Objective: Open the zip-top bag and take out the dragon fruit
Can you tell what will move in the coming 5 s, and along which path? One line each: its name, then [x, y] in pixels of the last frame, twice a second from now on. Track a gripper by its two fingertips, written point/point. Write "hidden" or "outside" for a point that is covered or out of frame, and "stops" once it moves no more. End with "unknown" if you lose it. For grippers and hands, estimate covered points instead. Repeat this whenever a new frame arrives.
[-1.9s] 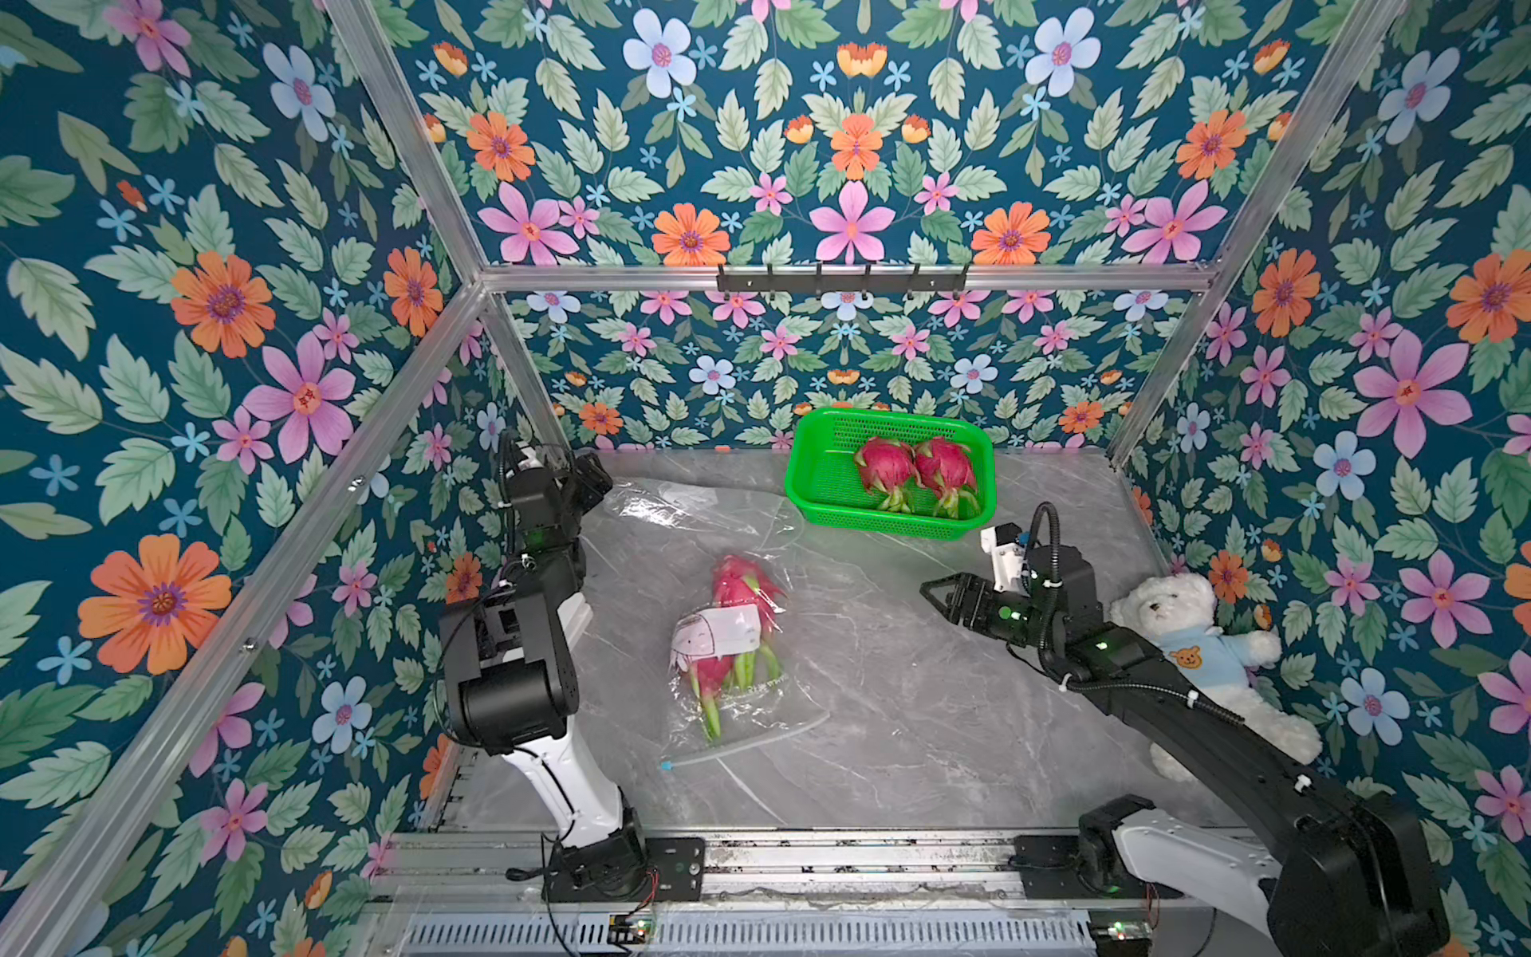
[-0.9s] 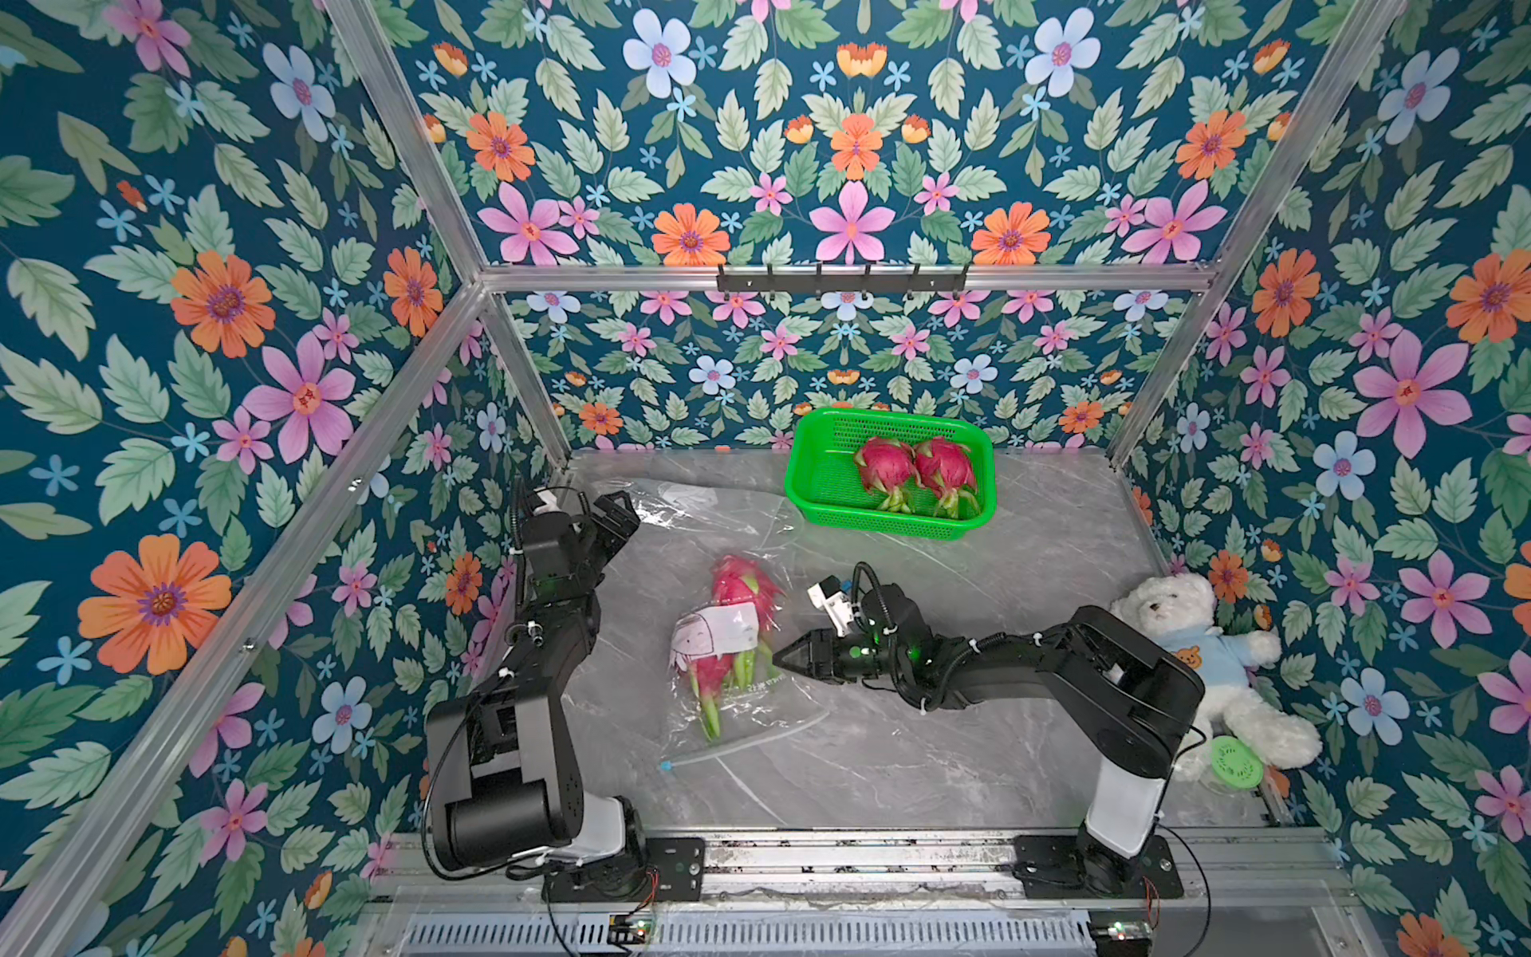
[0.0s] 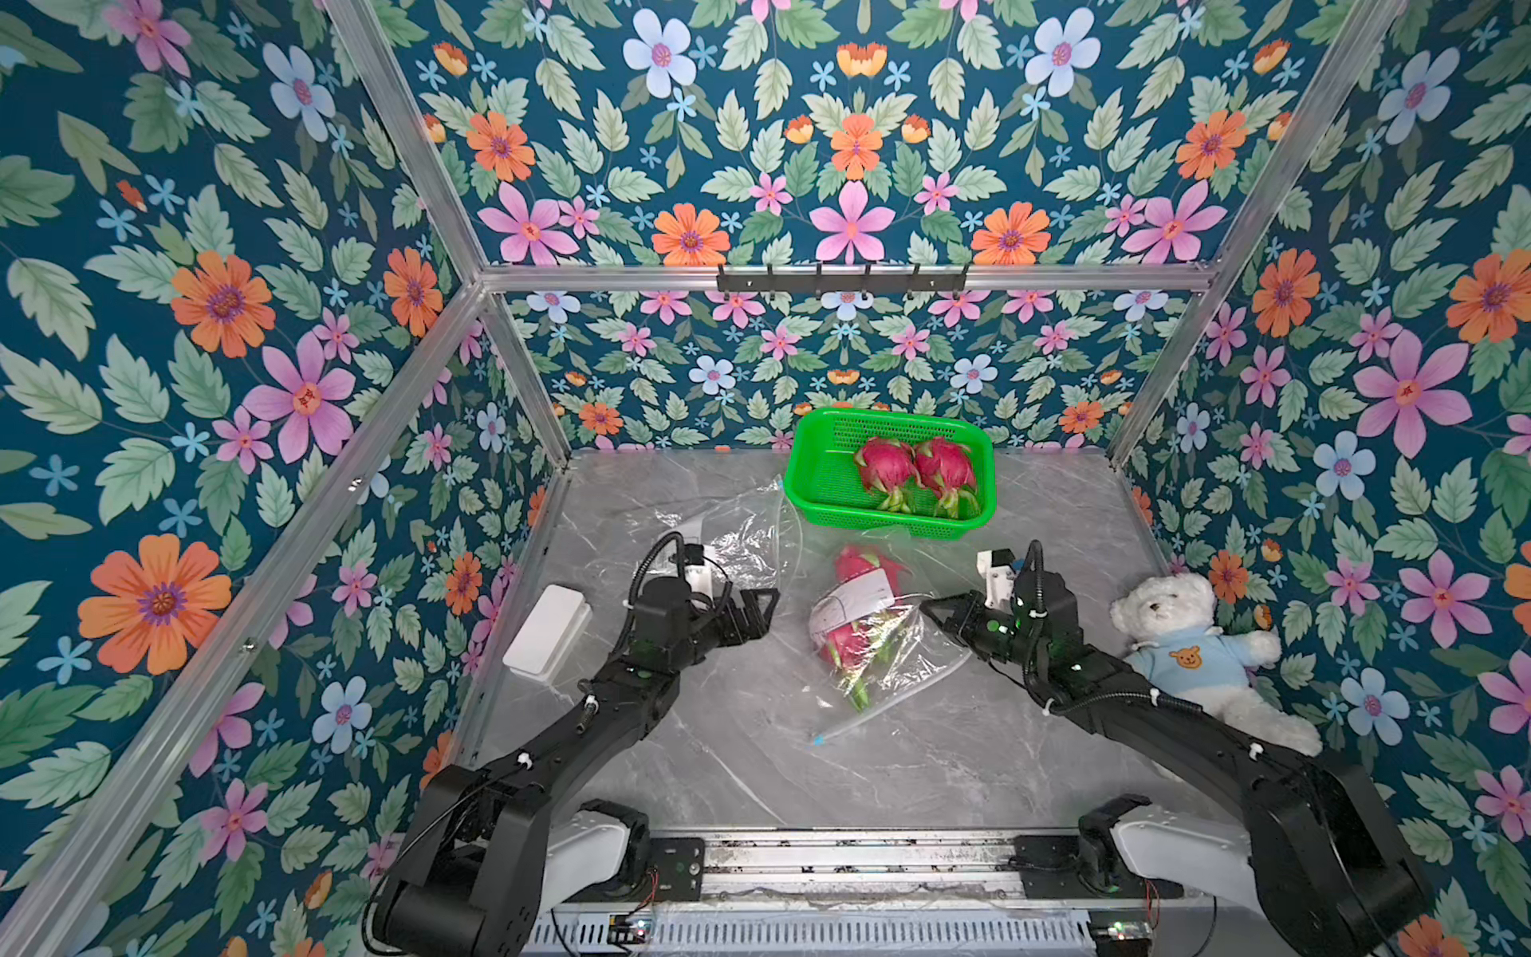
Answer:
clear zip-top bag with blue slider: [876, 636] [906, 639] [916, 632] [913, 603] [907, 601] stops
pink dragon fruit: [861, 620] [887, 614] [898, 607] [909, 588] [908, 585] [907, 582] [906, 586] [904, 592] [902, 598] stops
robot's left gripper: [733, 602]/[776, 594] [807, 669]/[844, 669] [863, 675]/[866, 675] [895, 611]/[896, 612] [880, 592]/[881, 592] [873, 599]/[874, 599] [870, 598]/[870, 598] [826, 561]/[850, 560] [818, 543]/[838, 563] [858, 558]/[869, 586] [848, 563]/[863, 593]
robot's right gripper: [920, 606]/[921, 606] [958, 620]/[961, 623] [969, 599]/[991, 611] [916, 632]/[939, 618] [880, 667]/[899, 632] [868, 662]/[882, 632] [878, 656]/[883, 646] [883, 635]/[884, 634] [911, 595]/[912, 594] [908, 584]/[908, 584] [916, 580]/[916, 579]

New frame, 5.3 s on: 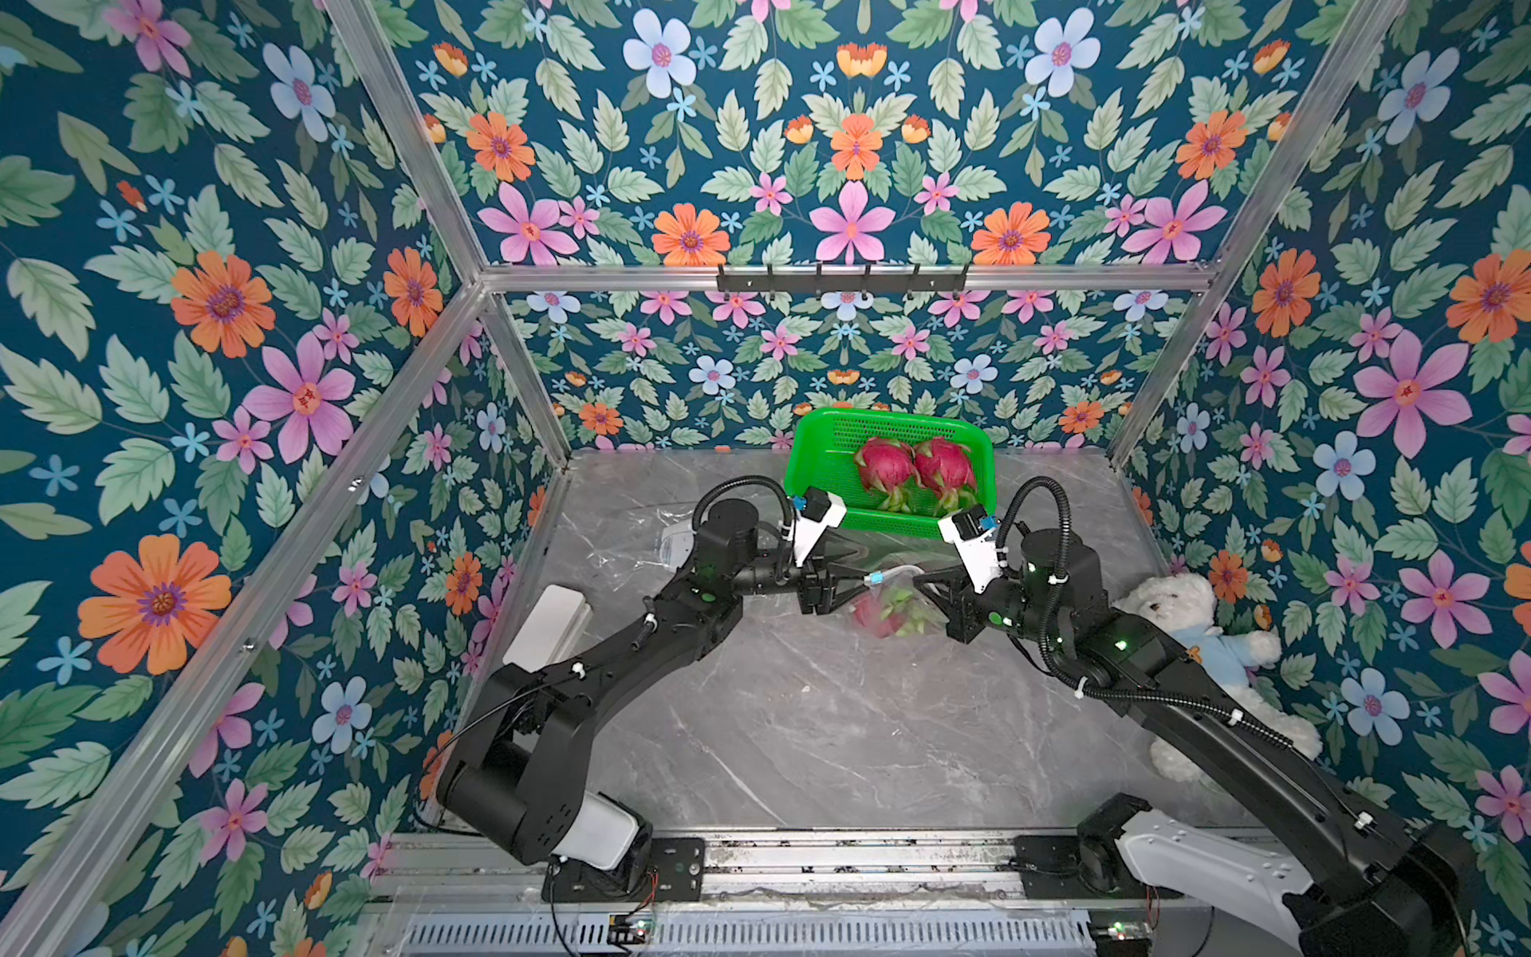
robot's left gripper: [870, 553]/[881, 581] [881, 567]/[891, 596] [886, 555]/[896, 586] [894, 567]/[894, 568] [898, 561]/[898, 561] [897, 567]/[897, 567] [891, 564]/[891, 564] [881, 559]/[881, 559] [879, 550]/[882, 560] [879, 549]/[880, 550] [868, 539]/[868, 539]
robot's right gripper: [914, 581]/[914, 581] [928, 565]/[929, 565] [921, 560]/[921, 559] [922, 564]/[923, 563] [894, 560]/[908, 546] [875, 549]/[882, 540] [882, 551]/[884, 548] [886, 553]/[887, 551] [881, 547]/[883, 545] [883, 553]/[885, 551] [887, 562]/[889, 560]

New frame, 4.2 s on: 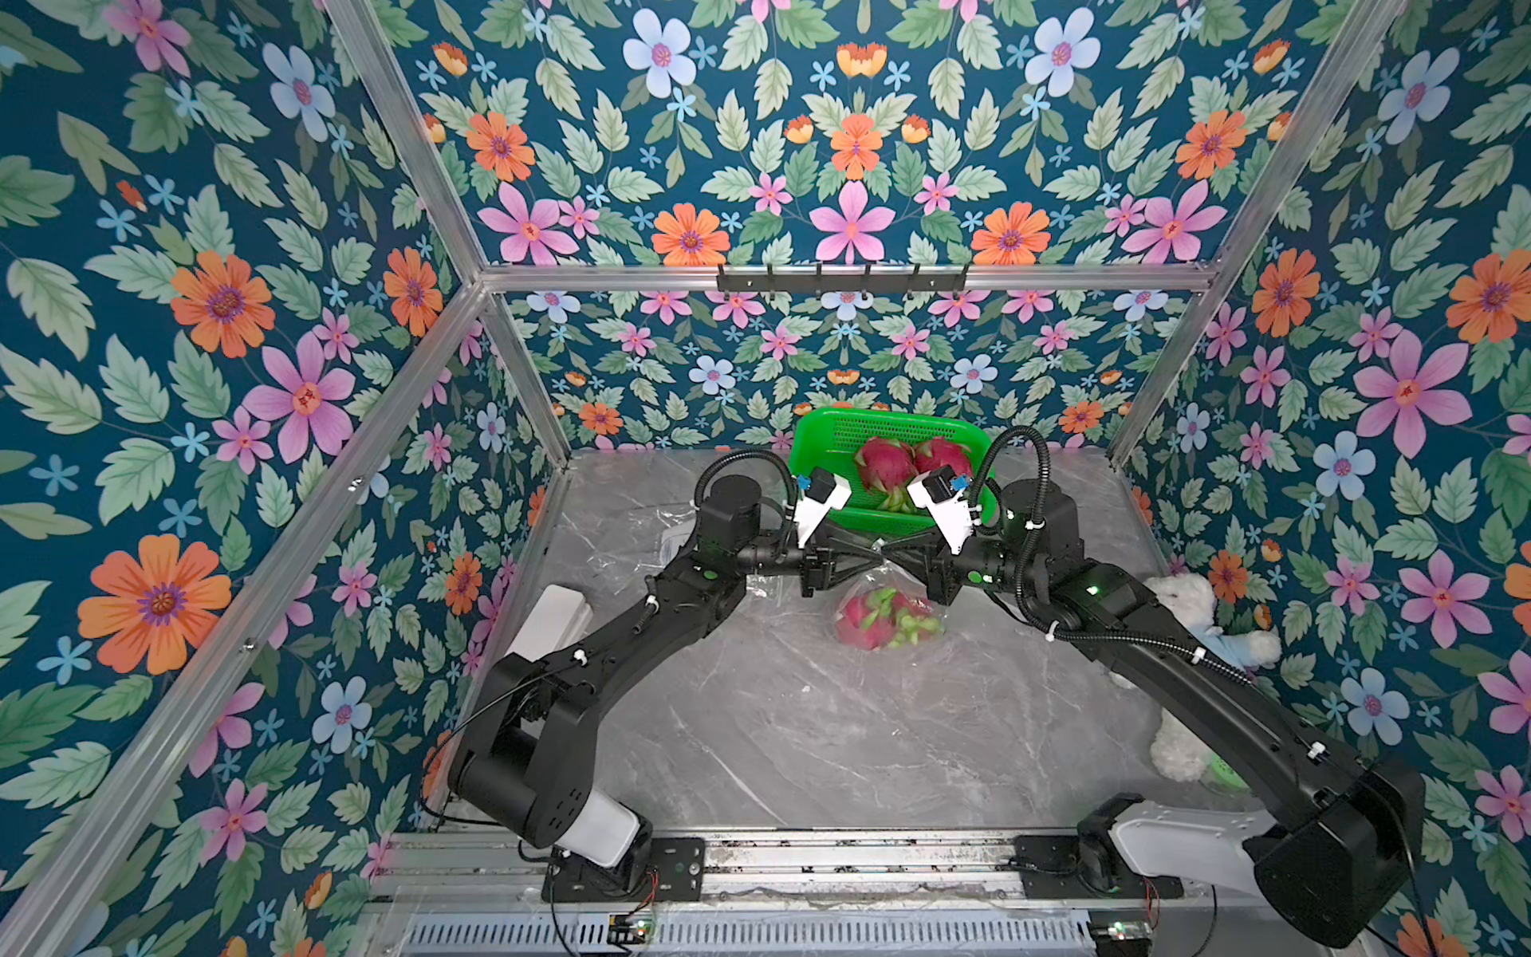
robot's left gripper: [878, 548]/[881, 559] [879, 550]/[879, 551] [854, 516]/[854, 516] [873, 538]/[881, 557] [885, 551]/[890, 568] [899, 560]/[899, 561] [889, 557]/[889, 557] [863, 537]/[863, 537] [830, 493]/[830, 493] [858, 541]/[868, 563] [888, 559]/[888, 559]
robot's right gripper: [883, 550]/[885, 548] [883, 555]/[885, 553] [892, 577]/[894, 575] [896, 576]/[897, 573] [895, 574]/[896, 572] [895, 573]/[897, 572] [897, 575]/[898, 572] [906, 580]/[908, 577] [924, 611]/[926, 609] [920, 592]/[923, 589] [918, 577]/[921, 575]

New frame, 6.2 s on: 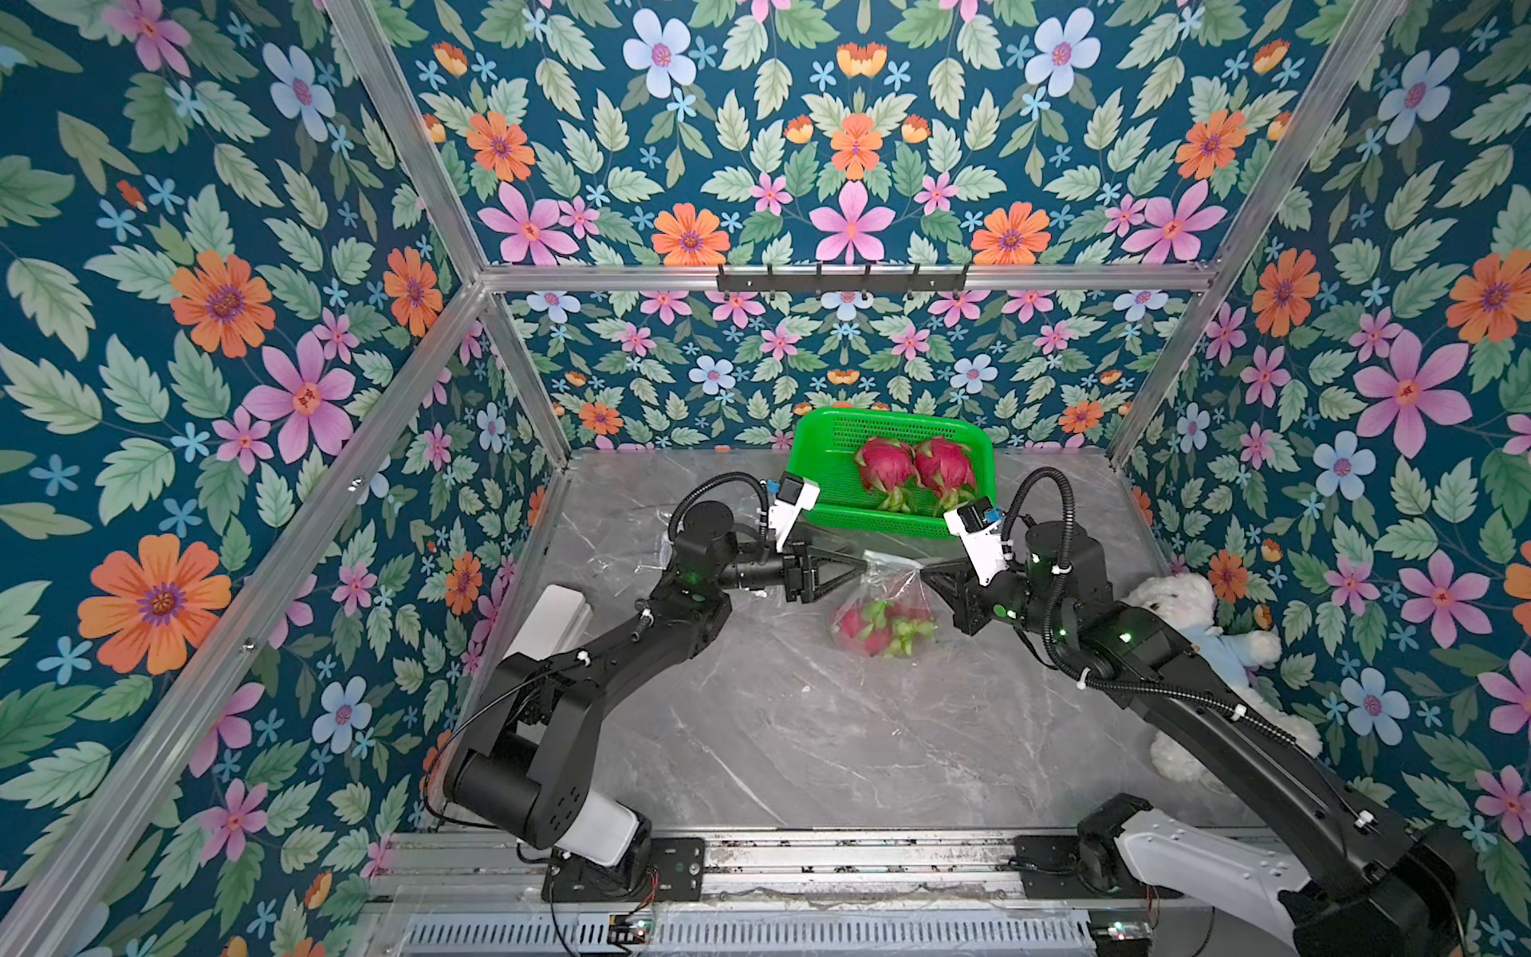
clear zip-top bag with blue slider: [888, 608] [882, 593] [879, 587] stops
pink dragon fruit: [885, 624] [879, 610] [875, 601] [870, 592] stops
robot's left gripper: [858, 547]/[866, 567] [880, 552]/[885, 571] [869, 539]/[870, 539] [861, 528]/[861, 528] [859, 518]/[859, 518] [861, 523]/[861, 523] [861, 523]/[861, 523] [858, 522]/[858, 522] [844, 513]/[844, 513] [838, 508]/[838, 508] [852, 522]/[852, 522]
robot's right gripper: [921, 574]/[924, 572] [916, 554]/[919, 552] [916, 562]/[919, 560] [925, 581]/[928, 578] [926, 586]/[935, 579] [900, 564]/[916, 551] [901, 557]/[903, 556] [909, 572]/[911, 570] [929, 613]/[932, 611] [942, 636]/[946, 634] [933, 568]/[956, 557]

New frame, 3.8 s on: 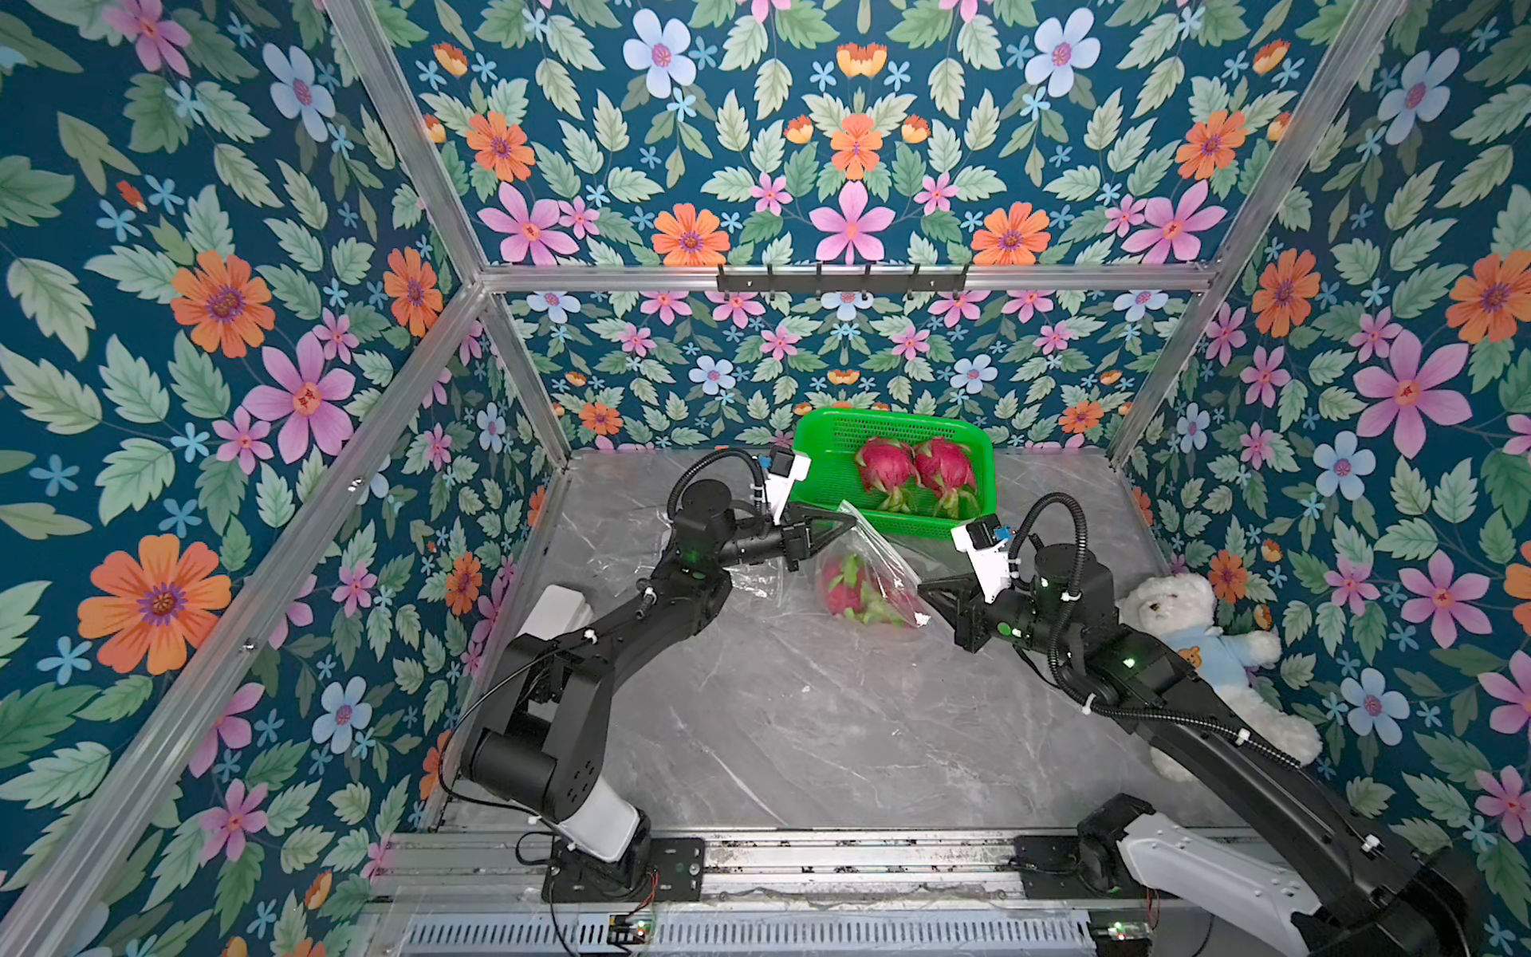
robot's right gripper: [920, 591]/[922, 589] [939, 635]/[942, 634] [940, 591]/[961, 579] [903, 561]/[927, 547] [863, 584]/[888, 566] [863, 556]/[863, 555] [856, 561]/[878, 546] [858, 551]/[871, 543] stops

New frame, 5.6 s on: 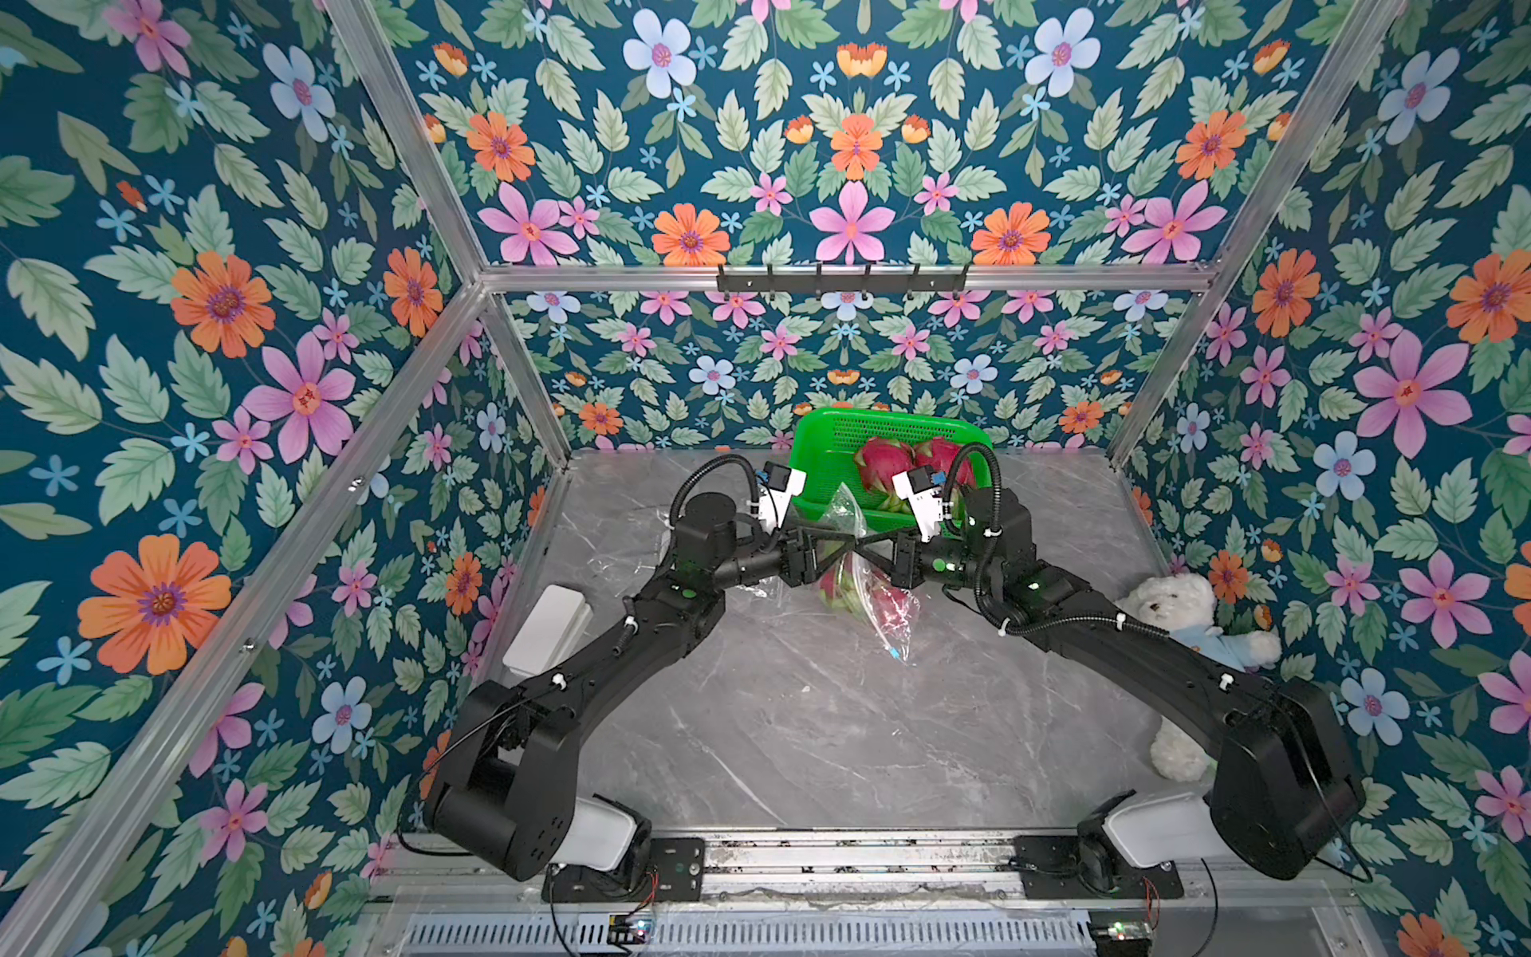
robot's left gripper: [837, 530]/[854, 541] [854, 516]/[859, 519] [858, 527]/[865, 533] [866, 522]/[867, 522] [874, 520]/[874, 520] [873, 524]/[873, 524] [871, 527]/[871, 527] [862, 542]/[862, 542] stops
robot's right gripper: [855, 545]/[856, 545] [856, 546]/[856, 546] [861, 542]/[861, 541] [861, 542]/[861, 541] [861, 541]/[862, 541] [870, 545]/[870, 545] [885, 543]/[885, 543] [919, 525]/[919, 525] [920, 529]/[923, 528] [880, 559]/[880, 559] [875, 581]/[875, 580]

